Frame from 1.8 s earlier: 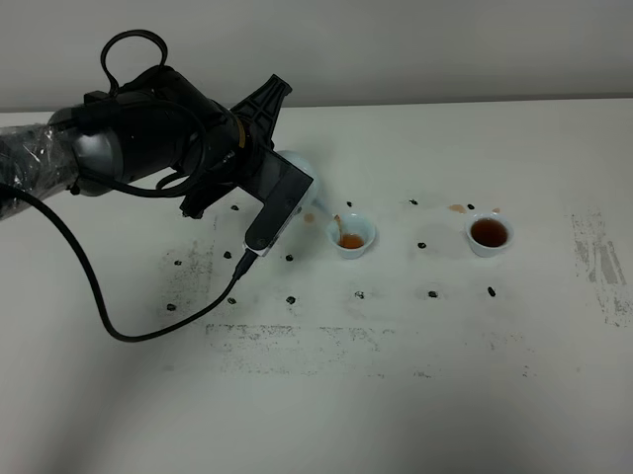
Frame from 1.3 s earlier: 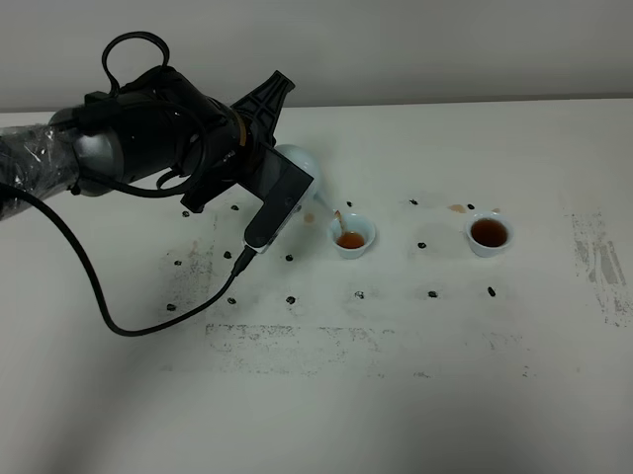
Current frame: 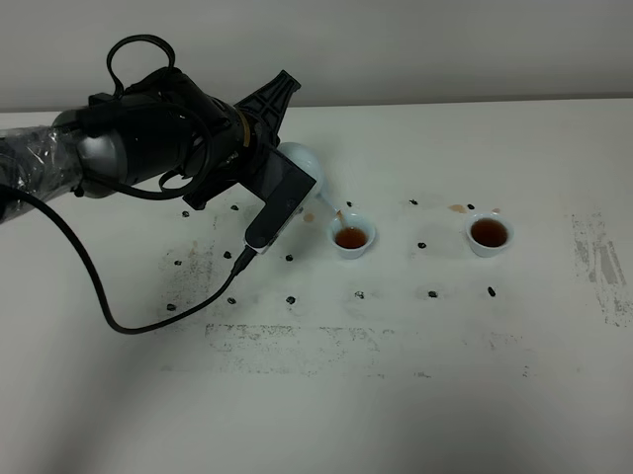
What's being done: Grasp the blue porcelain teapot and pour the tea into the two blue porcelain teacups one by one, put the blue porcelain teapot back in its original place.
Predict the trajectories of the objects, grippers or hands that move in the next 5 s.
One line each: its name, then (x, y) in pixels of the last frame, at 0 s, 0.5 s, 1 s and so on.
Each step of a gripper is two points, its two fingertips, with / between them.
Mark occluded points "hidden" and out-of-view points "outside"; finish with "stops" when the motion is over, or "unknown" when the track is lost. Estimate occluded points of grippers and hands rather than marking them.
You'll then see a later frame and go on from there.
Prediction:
pale blue porcelain teapot: (296, 176) (298, 176) (300, 177) (301, 177) (302, 178) (303, 180) (296, 184) (277, 193) (278, 205) (245, 182) (166, 219)
black robot gripper: (275, 155)/(266, 165) (278, 156)/(269, 165) (279, 156)/(270, 165) (280, 156)/(271, 165) (279, 160)/(271, 170) (277, 166)/(272, 177) (269, 179)/(268, 189) (250, 203)/(260, 211) (251, 218)/(261, 226) (215, 197)/(226, 204) (138, 244)/(149, 248)

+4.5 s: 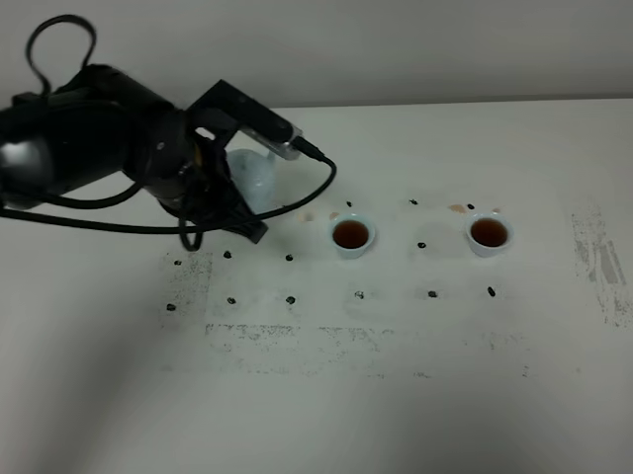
pale blue porcelain teapot: (243, 181) (163, 221) (160, 228) (170, 241) (174, 239) (175, 241) stops
black robot gripper: (214, 196)/(225, 203) (135, 246)/(146, 250) (135, 255)/(147, 258) (146, 268)/(158, 271) (150, 266)/(162, 269) (151, 268)/(163, 271) (151, 271)/(163, 274) (140, 273)/(164, 278) (76, 252)/(119, 260) outside outside

